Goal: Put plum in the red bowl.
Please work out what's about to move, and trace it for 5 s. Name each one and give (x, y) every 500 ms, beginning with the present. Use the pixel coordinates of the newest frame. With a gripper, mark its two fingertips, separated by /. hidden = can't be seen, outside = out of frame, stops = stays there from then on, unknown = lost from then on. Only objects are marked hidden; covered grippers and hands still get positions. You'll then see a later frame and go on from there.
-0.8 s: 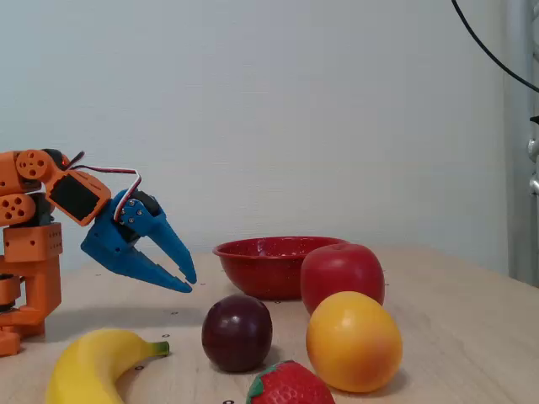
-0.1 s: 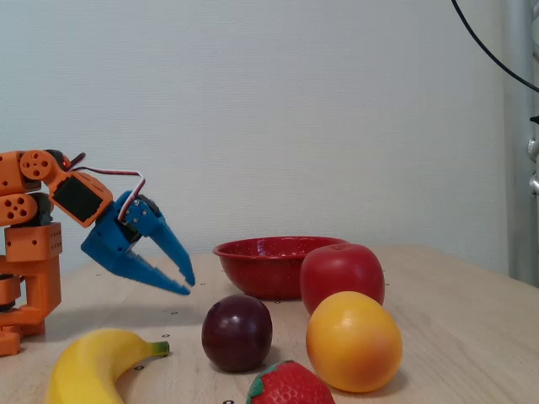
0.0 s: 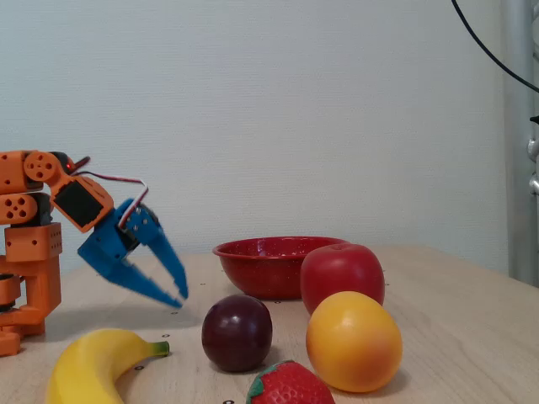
blue robot gripper: (180, 306)/(186, 297) (171, 287)/(180, 280) (164, 277)/(195, 266) (166, 301)/(279, 259) (170, 323)/(310, 268) (171, 341)/(313, 293) (182, 352)/(321, 300) (192, 362)/(329, 308) (196, 365)/(327, 315) (197, 366)/(317, 325) (199, 363)/(291, 347)

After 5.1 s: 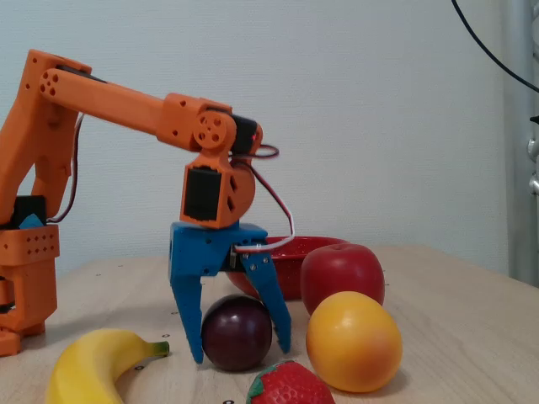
dark purple plum: (237, 332) (228, 332) (227, 273) (247, 199) (260, 175) (280, 229) (293, 262) (288, 263) (278, 268) (267, 272) (268, 272)
blue robot gripper: (200, 363)/(286, 352) (190, 359)/(272, 353) (190, 302)/(275, 295) (223, 228)/(289, 207) (248, 203)/(293, 173) (242, 233)/(292, 195) (242, 225)/(285, 198) (242, 218)/(267, 203) (230, 236)/(245, 224) (219, 254)/(222, 245) (209, 267)/(212, 258)

